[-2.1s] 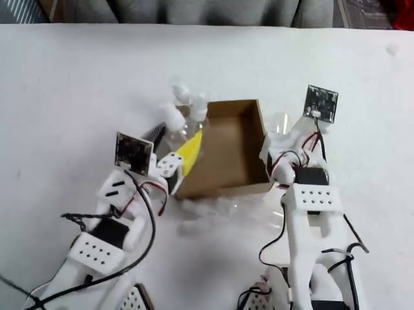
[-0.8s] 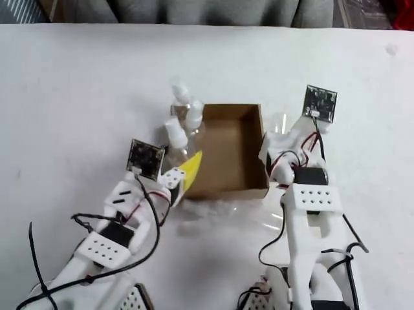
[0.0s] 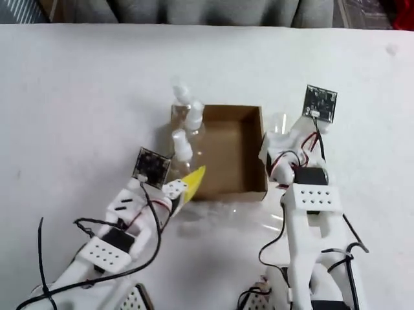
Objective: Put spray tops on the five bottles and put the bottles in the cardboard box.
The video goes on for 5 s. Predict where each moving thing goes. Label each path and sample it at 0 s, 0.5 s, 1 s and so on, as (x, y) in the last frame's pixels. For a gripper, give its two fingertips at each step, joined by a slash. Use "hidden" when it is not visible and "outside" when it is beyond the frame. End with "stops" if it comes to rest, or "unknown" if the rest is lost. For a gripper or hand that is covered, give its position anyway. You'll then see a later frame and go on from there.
white spray top: (182, 147) (181, 153) stops
left gripper: (173, 156)/(205, 166) (172, 160)/(217, 182) (168, 155)/(213, 178) (167, 152)/(212, 174) (160, 160)/(207, 182) (146, 174)/(194, 192) (132, 182)/(169, 196) (120, 187)/(141, 199) (110, 191)/(119, 201) stops
right gripper: (292, 143)/(280, 143) (292, 143)/(280, 143) (292, 143)/(280, 143) (289, 143)/(277, 143) (289, 143)/(276, 143) (287, 143)/(274, 143) (294, 142)/(279, 142) (303, 141)/(287, 140) (309, 140)/(291, 138) (303, 140)/(283, 138) (297, 140)/(276, 137)

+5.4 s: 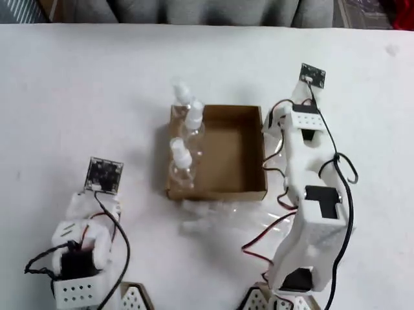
clear plastic bottle: (278, 147) hidden hidden hidden (314, 238) (314, 236) (318, 235) (323, 235) stops
clear plastic bottle: (253, 218) (253, 218) (253, 218) (253, 218) (253, 219) (253, 223) (253, 230) stops
white spray top: (201, 227) (201, 227) (201, 227) (201, 227) (201, 227) (201, 230) (199, 235) stops
right gripper: (292, 141)/(270, 137) (311, 130)/(286, 128) (304, 134)/(278, 134) (243, 171)/(221, 187) (284, 205)/(275, 228) (309, 220)/(305, 246) (320, 222)/(312, 247) (332, 225)/(323, 249) (345, 228)/(337, 251) (355, 231)/(349, 253) (354, 229)/(350, 251)

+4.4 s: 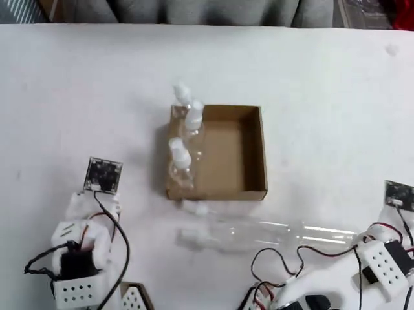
clear plastic bottle: (327, 237) (324, 237) (320, 235) (313, 229) (311, 226) (313, 225) hidden (313, 225) stops
clear plastic bottle: (253, 232) (253, 232) (251, 232) (244, 234) (243, 236) (243, 235) (243, 234) (243, 235) (244, 235) (245, 236) hidden
right gripper: (356, 231)/(349, 253) (354, 229)/(350, 251) (349, 225)/(348, 248) (336, 218)/(336, 234) (336, 220)/(318, 214) (327, 209)/(307, 205) (291, 209)/(275, 224) (254, 224)/(244, 249) (257, 223)/(246, 248) (259, 221)/(249, 248) (282, 224)/(269, 247)

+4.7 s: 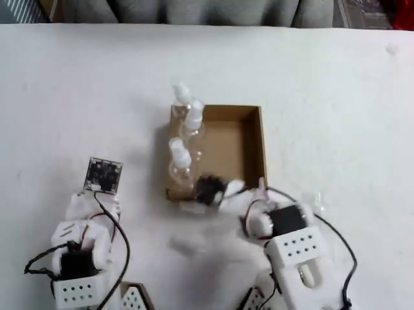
right gripper: (260, 221)/(250, 247) (297, 227)/(282, 246) (333, 233)/(315, 245) (361, 238)/(340, 244) (367, 231)/(348, 244) (369, 229)/(349, 244) (365, 229)/(346, 243) (364, 229)/(344, 242) (364, 224)/(341, 235) (362, 220)/(336, 229) (361, 220)/(335, 229)

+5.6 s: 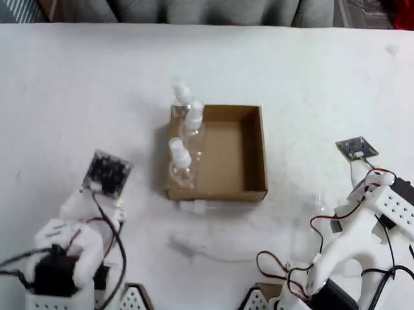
clear plastic bottle: (183, 172) (183, 172) (183, 172) (183, 171) (180, 165) (188, 165) (201, 170) stops
white spray top: (181, 155) (181, 155) (181, 155) (180, 153) (174, 140) (166, 141) (151, 153) (139, 154) stops
white spray top: (192, 243) (192, 243) (192, 243) (192, 243) (192, 243) (192, 243) (192, 243) (186, 247) (169, 246) (149, 232) (140, 223)
left gripper: (113, 200)/(121, 209) (146, 208)/(154, 218) (189, 228)/(197, 246) (197, 223)/(219, 266) (193, 225)/(215, 260) (191, 226)/(212, 256) (191, 229)/(205, 253) (188, 237)/(190, 255) (174, 236)/(171, 254) (154, 221)/(150, 238) (144, 212)/(139, 233)

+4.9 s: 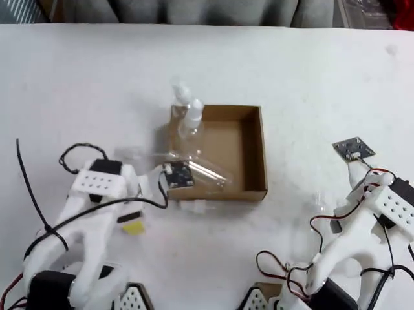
white spray top: (139, 154) (139, 154) (139, 154) (139, 154) (139, 154) (139, 154) (139, 154) (139, 154) (139, 154) (131, 167) (129, 163)
left gripper: (146, 214)/(141, 231) (136, 199)/(132, 230) (122, 172)/(129, 183) (118, 161)/(160, 150) (116, 161)/(168, 134) (116, 163)/(166, 136) (117, 163)/(162, 134) (118, 164)/(159, 132) (117, 169)/(152, 139) (116, 165)/(127, 154) (115, 160)/(125, 150)

